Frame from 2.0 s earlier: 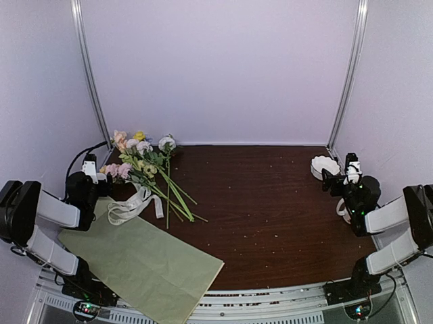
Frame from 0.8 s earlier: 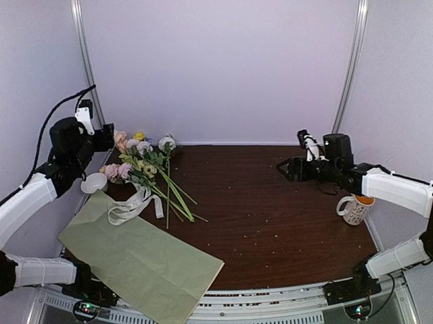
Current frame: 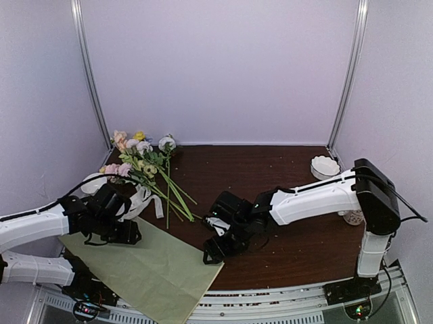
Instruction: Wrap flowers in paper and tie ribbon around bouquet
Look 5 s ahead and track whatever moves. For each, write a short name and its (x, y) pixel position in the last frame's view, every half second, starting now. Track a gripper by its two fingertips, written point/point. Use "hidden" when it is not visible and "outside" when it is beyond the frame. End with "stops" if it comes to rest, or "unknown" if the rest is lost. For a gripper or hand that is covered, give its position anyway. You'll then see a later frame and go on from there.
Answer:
green and peach wrapping paper: (142, 257) (148, 257) (147, 258) (185, 244) (244, 168) (263, 132) (240, 161) (230, 175) (230, 177) stops
white ribbon: (135, 205) (139, 203) (139, 203) (148, 208) (152, 213) stops
robot's left gripper: (126, 236)/(141, 237) (134, 246)/(147, 246) (135, 245)/(148, 245) (121, 205)/(137, 203) (114, 191)/(130, 191) (119, 180)/(134, 182) (176, 176)/(181, 195) (197, 175)/(199, 190) (201, 180)/(202, 189) (200, 187)/(200, 198) (202, 194)/(202, 194)
robot's right gripper: (205, 262)/(223, 255) (193, 272)/(210, 266) (189, 269)/(189, 269) (206, 251)/(206, 251) (282, 158)/(282, 158) (288, 132)/(288, 132) (253, 178)/(254, 178) (239, 187)/(239, 187) (237, 190)/(237, 190) (237, 190)/(237, 190) (236, 194)/(247, 193)

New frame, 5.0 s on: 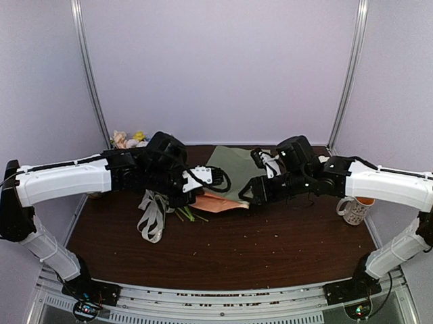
green and peach wrapping paper: (231, 179) (230, 183) (228, 191) (227, 193) (223, 188) (219, 179) (221, 167) (224, 191) (215, 206) stops
robot's left gripper: (203, 193)/(203, 193) (198, 194)/(198, 194) (194, 193)/(194, 193) (195, 190)/(195, 190) (195, 190)/(195, 190) (173, 175)/(173, 175) (168, 168)/(168, 168) (161, 188)/(161, 188) (156, 197)/(156, 197) stops
robot's right gripper: (241, 194)/(252, 193) (262, 201)/(274, 205) (261, 213)/(272, 222) (251, 236)/(263, 246) (238, 235)/(243, 243) (247, 211)/(247, 211) (255, 189)/(256, 189) (248, 238)/(253, 237) (273, 202)/(290, 204) (258, 192)/(264, 170) (256, 192)/(258, 177)

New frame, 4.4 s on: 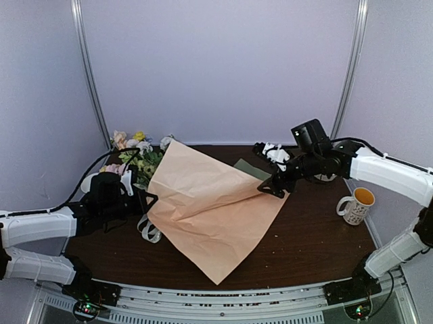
green and peach wrapping paper: (216, 206) (216, 206) (216, 206) (218, 199) (230, 208) (249, 212) (248, 213) (246, 216) (244, 201) (238, 193) (234, 197)
robot's left gripper: (156, 197)/(156, 197) (156, 197)/(156, 197) (157, 197)/(157, 197) (155, 195)/(163, 197) (154, 170)/(158, 193) (178, 164)/(175, 192) (198, 171)/(204, 196) (204, 187)/(204, 187) (179, 173)/(179, 173) (169, 178)/(169, 178) (178, 158)/(178, 158)
robot's right gripper: (259, 188)/(268, 167) (256, 194)/(257, 179) (257, 195)/(257, 178) (263, 177)/(263, 177) (287, 156)/(287, 156) (286, 150)/(286, 149) (284, 155)/(284, 155) (286, 160)/(284, 155) (282, 147)/(295, 117) (283, 185)/(303, 176) (298, 196)/(317, 192)

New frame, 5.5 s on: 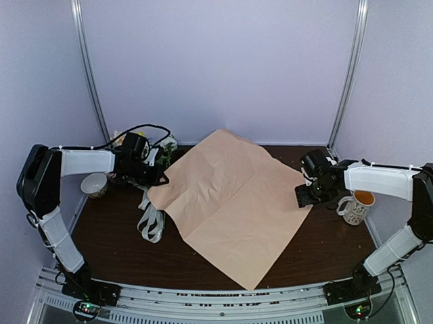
green and peach wrapping paper: (231, 202) (231, 207) (233, 207) (237, 206) (241, 206) (251, 211) (255, 214) stops
robot's left gripper: (168, 181)/(168, 181) (164, 185)/(164, 185) (164, 186)/(164, 186) (164, 186)/(164, 186) (166, 186)/(166, 186) (173, 187)/(178, 188) (154, 174)/(162, 174) (136, 171)/(145, 170) (126, 182)/(136, 179) (117, 177)/(131, 172) (122, 171)/(129, 169)
robot's right gripper: (299, 200)/(317, 196) (301, 210)/(317, 217) (288, 195)/(299, 205) (286, 194)/(288, 196) (302, 184)/(302, 184) (323, 199)/(325, 200) (331, 192)/(342, 198) (326, 190)/(337, 194) (322, 191)/(333, 195) (318, 192)/(329, 195) (316, 191)/(328, 194)

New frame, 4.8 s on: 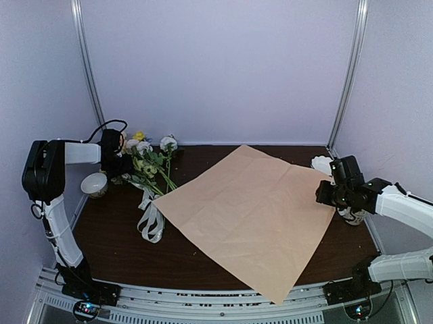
pink rose stem: (137, 182) (136, 180) (129, 154) (117, 126) (137, 126) (163, 131) (216, 149) (253, 167) (259, 183) stops
peach flower stem: (141, 165) (141, 165) (128, 170) (126, 171) (126, 171) (126, 171) (126, 171) (126, 171) (126, 171) (126, 173) (126, 175)
robot's left gripper: (119, 172)/(133, 168) (124, 168)/(124, 168) (105, 134)/(105, 134) (90, 94)/(90, 94) (126, 80)/(126, 80) (146, 83)/(146, 83) (144, 105)/(164, 108) (126, 148)/(142, 145) (129, 166)/(136, 163) (128, 179)/(135, 176) (132, 179)/(132, 179)
robot's right gripper: (317, 192)/(328, 195) (316, 191)/(328, 194) (315, 190)/(327, 193) (300, 182)/(312, 183) (221, 155)/(236, 147) (174, 165)/(182, 160) (236, 154)/(237, 155) (252, 178)/(263, 179) (263, 175)/(275, 174) (262, 181)/(274, 180) (261, 180)/(273, 179)

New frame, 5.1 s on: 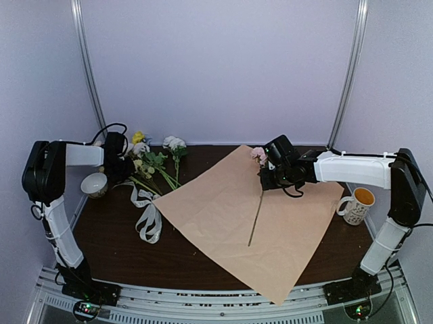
white ribbon: (147, 213) (147, 213) (147, 213) (147, 214) (144, 218) (132, 219) (123, 222) (122, 225) stops
peach flower stem: (126, 174) (126, 173) (126, 173) (126, 174) (129, 173) (122, 163) (118, 169) (114, 190) (115, 188) (115, 188) (120, 190)
pale yellow flower stem: (152, 179) (152, 179) (152, 179) (151, 180) (147, 187) (139, 177) (134, 180) (135, 190) stops
robot's left gripper: (129, 174)/(129, 174) (123, 165)/(127, 163) (121, 173)/(129, 169) (125, 168)/(131, 165) (121, 163)/(121, 163) (112, 133)/(112, 133) (117, 145)/(128, 145) (115, 184)/(124, 184) (117, 196)/(122, 196) (113, 192)/(120, 192) (119, 199)/(124, 199)
robot's right gripper: (262, 181)/(274, 179) (262, 179)/(275, 177) (263, 178)/(275, 176) (264, 178)/(276, 176) (265, 178)/(277, 176) (266, 176)/(279, 174) (264, 178)/(277, 176) (263, 179)/(276, 177) (265, 185)/(278, 182) (266, 184)/(279, 181) (272, 185)/(285, 182)

